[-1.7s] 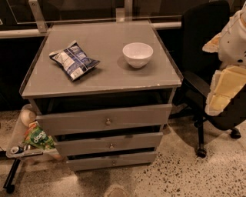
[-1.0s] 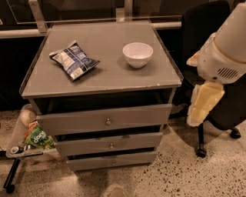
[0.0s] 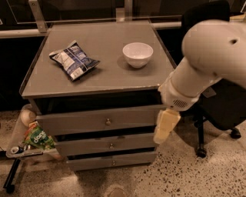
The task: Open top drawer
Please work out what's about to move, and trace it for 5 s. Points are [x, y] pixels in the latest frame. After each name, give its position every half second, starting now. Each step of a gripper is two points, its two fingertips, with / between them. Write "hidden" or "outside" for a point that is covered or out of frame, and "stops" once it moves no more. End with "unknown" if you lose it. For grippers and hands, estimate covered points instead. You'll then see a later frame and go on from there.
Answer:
gray top drawer: [104, 101] [104, 101] [104, 101] [104, 101] [104, 101] [104, 101] [104, 101] [104, 103] [104, 105] stops
robot gripper: [158, 142]/[158, 90] [146, 145]/[149, 99] [139, 145]/[144, 103] [135, 144]/[140, 104] [135, 142]/[139, 104] [135, 141]/[139, 104] [135, 140]/[139, 105] [136, 147]/[141, 110] [137, 150]/[142, 112] [139, 152]/[144, 112] [141, 155]/[146, 113]

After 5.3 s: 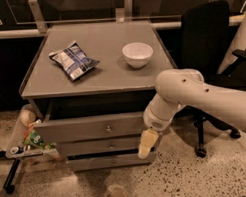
gray top drawer: [105, 107] [105, 107] [105, 107] [105, 107] [105, 108] [105, 109] [105, 111] [105, 114] [105, 114] [105, 115] [105, 116]
robot gripper: [142, 157]/[147, 113] [137, 149]/[141, 108] [132, 146]/[137, 107] [130, 146]/[134, 109] [130, 151]/[134, 113] [130, 154]/[134, 116] [130, 155]/[135, 117] [131, 159]/[135, 120] [130, 158]/[134, 120] [130, 159]/[135, 121] [131, 160]/[135, 122]

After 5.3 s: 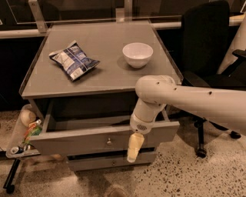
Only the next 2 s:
gray top drawer: [105, 117] [105, 121] [105, 126] [105, 134] [105, 149]
robot gripper: [131, 161]/[136, 123] [132, 166]/[137, 127] [133, 172]/[139, 132] [135, 184]/[143, 142] [139, 195]/[148, 159]

